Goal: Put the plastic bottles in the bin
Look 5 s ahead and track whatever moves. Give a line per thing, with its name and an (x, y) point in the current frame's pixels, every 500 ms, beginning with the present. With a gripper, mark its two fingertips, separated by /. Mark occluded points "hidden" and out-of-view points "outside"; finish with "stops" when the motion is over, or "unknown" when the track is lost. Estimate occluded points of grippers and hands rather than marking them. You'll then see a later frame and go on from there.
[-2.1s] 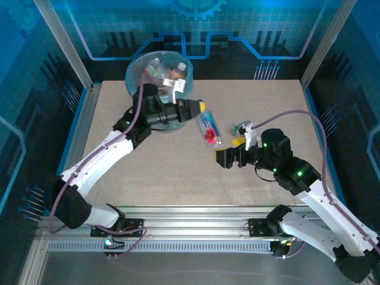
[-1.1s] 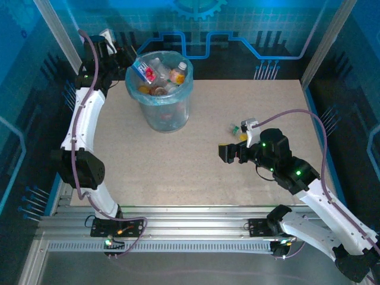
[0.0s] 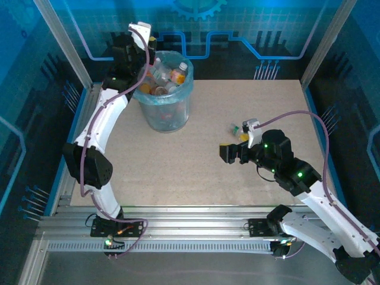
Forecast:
clear bottle with blue and red label: (148, 64) (145, 71) (143, 76) stops
clear bottle with green neck band: (245, 136) (245, 136) (245, 136) (245, 136) (245, 136) (245, 136) (245, 136) (245, 136) (245, 136) (246, 137) (230, 121)
robot's left gripper: (144, 37)/(151, 39) (141, 46)/(148, 48) (139, 51)/(151, 55) (138, 57)/(156, 62) (136, 70)/(145, 69) (135, 72)/(148, 71) (127, 62)/(145, 62) (173, 100)/(186, 111) (178, 111)/(190, 121) (175, 108)/(188, 117) (174, 92)/(188, 98)
robot's right gripper: (221, 145)/(241, 137) (220, 145)/(239, 137) (219, 147)/(238, 139) (218, 148)/(237, 142) (218, 149)/(236, 143) (218, 146)/(238, 141) (234, 122)/(256, 120) (236, 131)/(255, 124) (241, 138)/(255, 133) (243, 140)/(253, 136) (231, 123)/(241, 121)

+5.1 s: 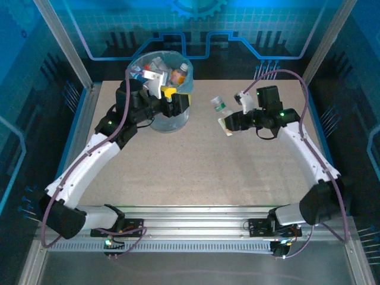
clear bottle with green neck band: (226, 116) (205, 125) (204, 122) (202, 118) (191, 98) (164, 64) (167, 65) (166, 64) (169, 71) (170, 84) (170, 85)
robot's left gripper: (176, 91)/(190, 95) (195, 95)/(205, 98) (196, 96)/(203, 99) (195, 95)/(200, 97) (174, 74)/(180, 73) (144, 42)/(150, 38) (149, 42)/(156, 38) (145, 44)/(157, 37) (133, 37)/(147, 32) (165, 62)/(178, 61) (171, 72)/(179, 73)
robot's right gripper: (225, 122)/(234, 119) (205, 130)/(211, 124) (204, 125)/(210, 120) (203, 125)/(209, 119) (205, 113)/(221, 104) (213, 108)/(232, 100) (214, 109)/(233, 101) (213, 110)/(232, 104) (213, 110)/(232, 104) (212, 116)/(231, 109) (213, 120)/(232, 114)

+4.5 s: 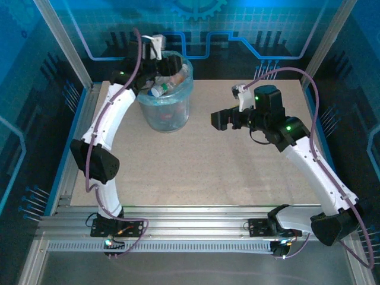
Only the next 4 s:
robot's left gripper: (165, 63)/(178, 62) (171, 72)/(179, 73) (167, 70)/(175, 71) (162, 58)/(174, 58) (116, 48)/(124, 46) (135, 72)/(140, 70) (118, 73)/(130, 68) (102, 124)/(116, 118) (121, 141)/(135, 139)
robot's right gripper: (212, 116)/(231, 110) (213, 120)/(232, 114) (211, 120)/(229, 115) (212, 117)/(231, 111) (224, 109)/(241, 107) (221, 113)/(237, 111) (221, 113)/(238, 112) (245, 126)/(263, 124) (247, 142)/(264, 139)

